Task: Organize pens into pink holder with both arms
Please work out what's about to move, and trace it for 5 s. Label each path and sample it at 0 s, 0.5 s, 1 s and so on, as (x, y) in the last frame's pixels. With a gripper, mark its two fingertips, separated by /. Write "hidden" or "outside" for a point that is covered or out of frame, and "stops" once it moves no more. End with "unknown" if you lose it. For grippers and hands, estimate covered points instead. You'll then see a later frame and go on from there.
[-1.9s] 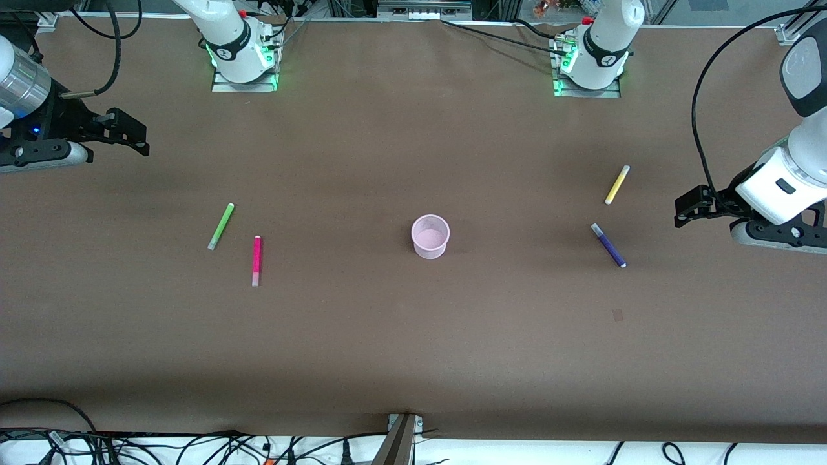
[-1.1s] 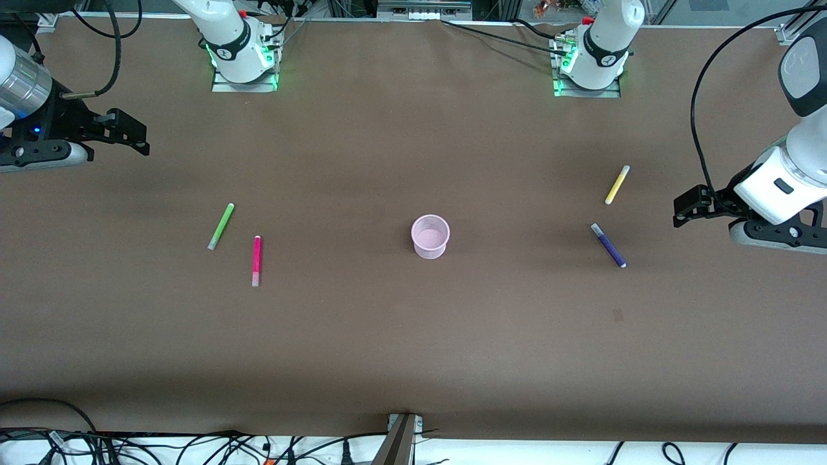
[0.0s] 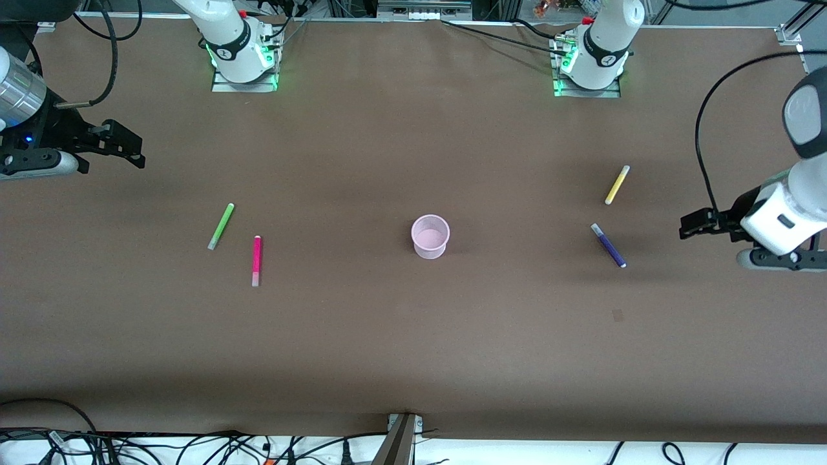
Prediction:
purple pen: (609, 245) (609, 245) (609, 245) (609, 245) (609, 245) (606, 249) (592, 258) (538, 257) (490, 256) (462, 249) (447, 235)
robot's left gripper: (682, 235)/(728, 236) (643, 268)/(679, 260) (621, 280)/(651, 265) (606, 272)/(633, 254) (607, 266)/(626, 253) (614, 262)/(618, 259) (614, 280)/(618, 276) (556, 280)/(559, 275) (502, 267)/(505, 261) (475, 256)/(478, 251) (460, 239)/(463, 234)
robot's right gripper: (90, 169)/(141, 164) (90, 169)/(141, 165) (90, 169)/(141, 165) (96, 167)/(146, 166) (102, 171)/(151, 170) (134, 184)/(180, 181) (181, 216)/(222, 213) (222, 231)/(256, 230) (240, 230)/(270, 230) (244, 240)/(272, 240) (246, 242)/(270, 242)

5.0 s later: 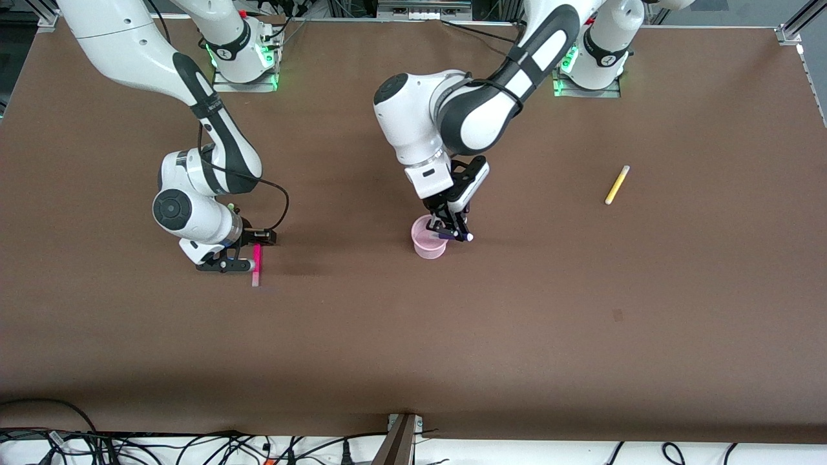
pink pen: (256, 261) (256, 261) (256, 261) (253, 262) (262, 255) (318, 227) (403, 187) (436, 182) (442, 188) (439, 198) (435, 208)
robot's left gripper: (460, 240)/(463, 235) (457, 241)/(462, 234) (451, 254)/(470, 227) (524, 282)/(548, 247) (599, 276)/(636, 250) (643, 258)/(687, 253) (654, 244)/(699, 244) stops
robot's right gripper: (246, 242)/(270, 242) (246, 243)/(265, 243) (250, 243)/(261, 243) (252, 244)/(258, 244) (261, 232)/(267, 233) (323, 204)/(329, 206) (409, 164)/(414, 168) (450, 156)/(455, 160) (452, 166)/(457, 170) (449, 177)/(454, 181) (444, 185)/(449, 189)

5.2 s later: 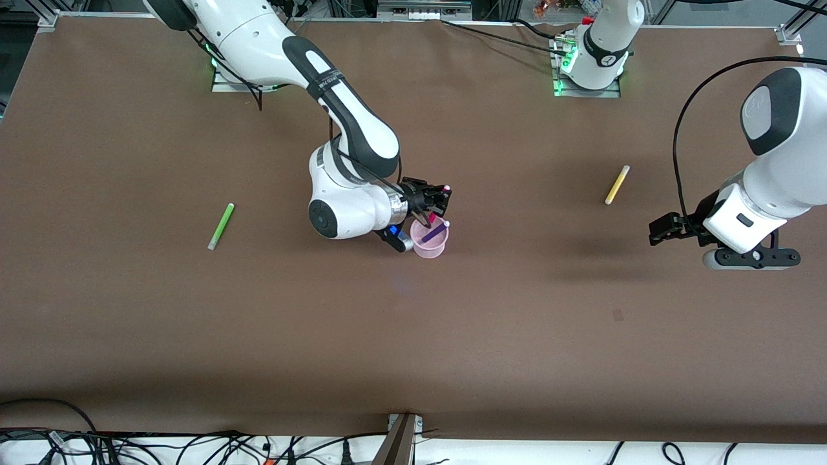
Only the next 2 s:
pink pen: (434, 212) (433, 229) stops
robot's right gripper: (443, 190)/(448, 194) (433, 196)/(451, 206) (392, 218)/(418, 235) (317, 234)/(353, 238) (219, 227)/(262, 223)

